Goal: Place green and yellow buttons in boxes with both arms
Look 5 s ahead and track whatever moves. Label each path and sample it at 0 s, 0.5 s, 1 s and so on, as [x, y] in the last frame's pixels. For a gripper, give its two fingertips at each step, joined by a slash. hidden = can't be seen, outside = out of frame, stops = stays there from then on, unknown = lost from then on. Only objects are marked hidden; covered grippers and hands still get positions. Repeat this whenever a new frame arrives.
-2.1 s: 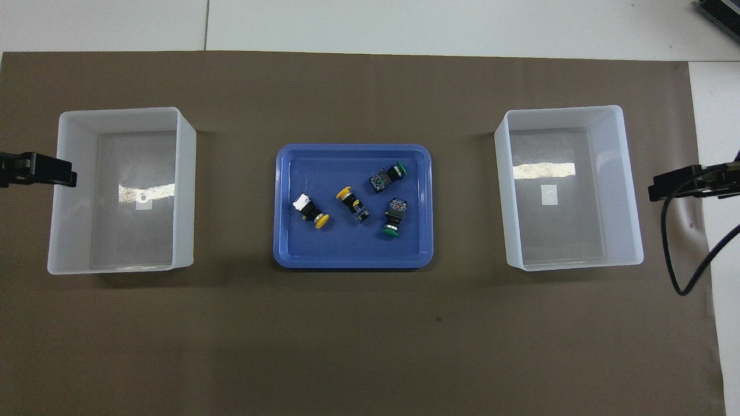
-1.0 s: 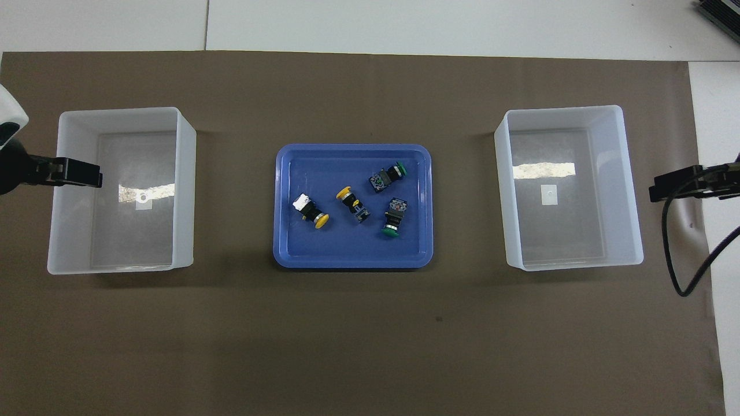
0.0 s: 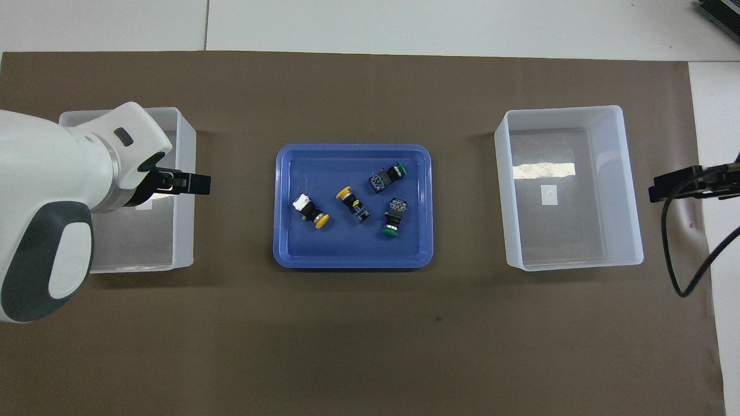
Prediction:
yellow button with white back: [311, 211] [311, 211] [311, 211] [311, 211] [311, 211] [311, 211] [311, 211] [298, 198] [253, 168] [196, 155] [141, 155]
robot's left gripper: [200, 182]/[145, 177] [237, 168]/[191, 180] [267, 138]/[226, 157] [318, 170]/[282, 193] [332, 190]/[298, 214] [326, 194]/[292, 217] [318, 198]/[298, 212] [306, 190]/[293, 198] [260, 154]/[243, 160] [185, 135]/[167, 137] [137, 140]/[119, 139]
robot's right gripper: [719, 191]/[655, 194] [719, 191]/[655, 194] [719, 195]/[655, 197] [719, 195]/[655, 197] [718, 193]/[654, 196] [717, 193]/[653, 195] [716, 193]/[653, 195] [715, 194]/[652, 196] [681, 193]/[618, 190] [518, 179]/[467, 169] [450, 181]/[408, 171]

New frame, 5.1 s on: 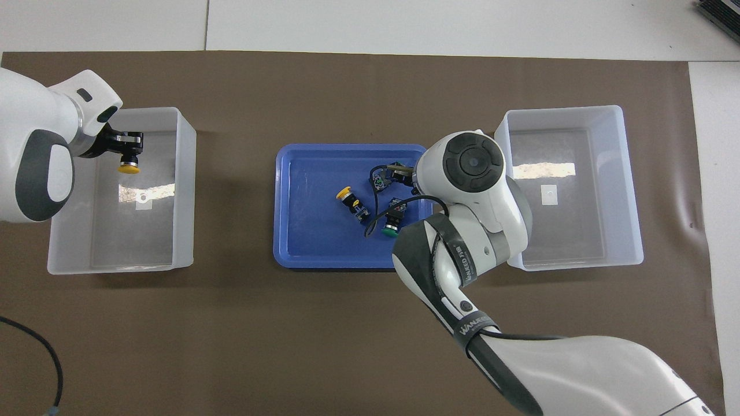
yellow button with white back: [129, 155] [146, 171] [154, 171] [155, 171] [155, 171] hidden hidden [155, 171] stops
green button: [394, 217] hidden hidden [398, 202] [492, 155] [568, 165] [568, 176] [562, 180] [562, 180] hidden [562, 180]
robot's left gripper: [135, 148]/[118, 147] [153, 166]/[137, 165] [162, 163]/[135, 163] [166, 152]/[122, 151] [176, 133]/[127, 129] [267, 136]/[218, 136] [329, 155]/[284, 165] [363, 178]/[324, 195] [370, 193]/[336, 213] [359, 199]/[346, 206] [333, 178]/[318, 183]
robot's right gripper: [440, 188]/[399, 178] [417, 226]/[377, 218] [408, 226]/[383, 220] [406, 204]/[392, 199] [508, 160]/[492, 155] [585, 173]/[569, 172] [570, 182]/[556, 181] [588, 178]/[549, 175] [569, 166]/[526, 159] [503, 182]/[462, 167] [446, 204]/[410, 181]

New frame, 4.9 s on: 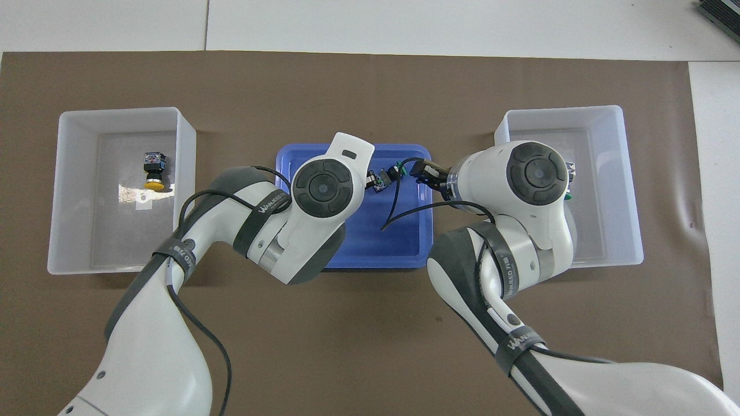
yellow button: hidden [266, 165] [189, 153] [134, 162] [110, 174] [110, 181] [121, 183] stops
green button: [387, 177] [387, 177] [387, 177] hidden hidden hidden [536, 158] [545, 190] [545, 201] [536, 205] [536, 205]
robot's left gripper: [349, 186]/[335, 192] [277, 161]/[260, 163] [201, 151]/[183, 151] [136, 164]/[118, 163] [125, 174]/[109, 172] [116, 180]/[101, 179] [141, 182]/[103, 178] [134, 173]/[90, 168] [134, 165]/[84, 160] [131, 186]/[69, 182] [104, 189]/[37, 186]
robot's right gripper: [456, 201]/[419, 179] [420, 189]/[387, 162] [397, 191]/[367, 165] [392, 202]/[367, 183] [383, 193]/[370, 182] [444, 170]/[426, 159] [535, 175]/[515, 172] [555, 208]/[536, 208] [554, 219]/[536, 219] [572, 198]/[530, 199] [643, 183]/[590, 184]

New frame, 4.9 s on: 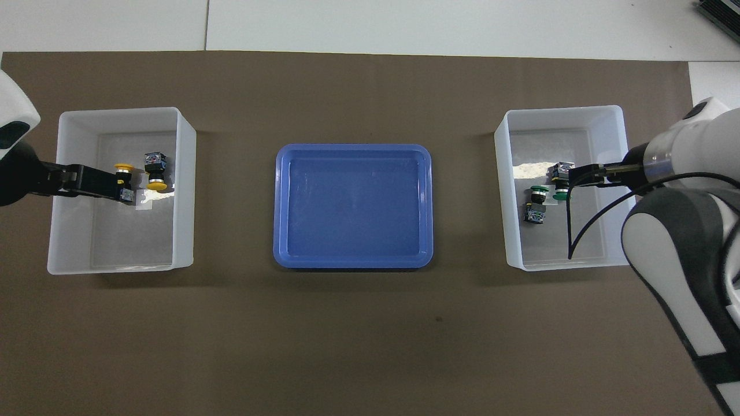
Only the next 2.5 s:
robot's left gripper: [112, 190]/[47, 187] [92, 195]/[26, 187] [85, 198]/[20, 190] [77, 196]/[12, 189] stops
robot's right gripper: [622, 179]/[572, 180] [723, 197]/[660, 194] [726, 203]/[661, 201] [725, 200]/[660, 200] [717, 196]/[652, 197] [723, 197]/[658, 197]

